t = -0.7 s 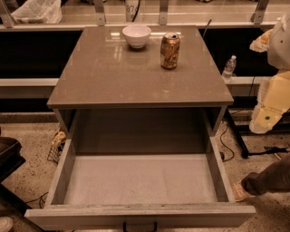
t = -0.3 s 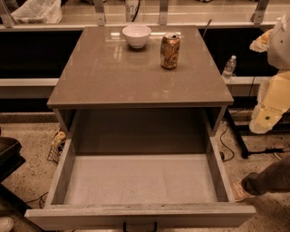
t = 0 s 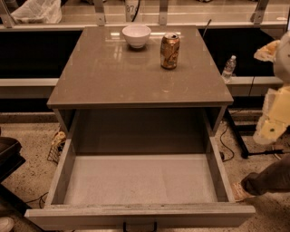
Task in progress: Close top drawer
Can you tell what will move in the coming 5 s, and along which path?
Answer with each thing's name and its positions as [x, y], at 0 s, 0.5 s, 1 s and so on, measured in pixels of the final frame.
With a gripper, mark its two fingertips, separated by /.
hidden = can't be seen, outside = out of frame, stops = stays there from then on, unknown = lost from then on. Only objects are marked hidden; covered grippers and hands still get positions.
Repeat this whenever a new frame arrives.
grey drawer with black handle: [140, 170] [140, 170] [140, 170] [140, 170] [140, 170] [140, 170] [140, 170] [140, 170] [140, 169] [140, 164] [140, 155]
gripper with yellow fingers: [255, 56]/[260, 141] [254, 105]/[255, 160] [251, 153]/[251, 179] [250, 196]/[250, 203] [246, 221]/[247, 229] [241, 226]/[242, 230] [233, 230]/[235, 230] [222, 230]/[224, 230] [208, 228]/[210, 230] [194, 220]/[196, 228] [183, 208]/[184, 216]

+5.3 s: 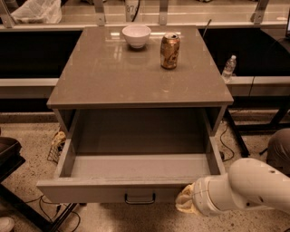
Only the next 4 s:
grey drawer with black handle: [140, 149] [140, 141] [140, 132] [140, 121] [140, 117] [140, 111] [140, 108] stops
gripper with yellow fingers: [176, 200]/[177, 208] [170, 190]/[171, 197] [168, 185]/[169, 192] [162, 176]/[162, 183] [163, 162]/[164, 168] [167, 152]/[168, 157] [172, 142]/[172, 147] [175, 136]/[176, 141] [174, 136]/[175, 142]

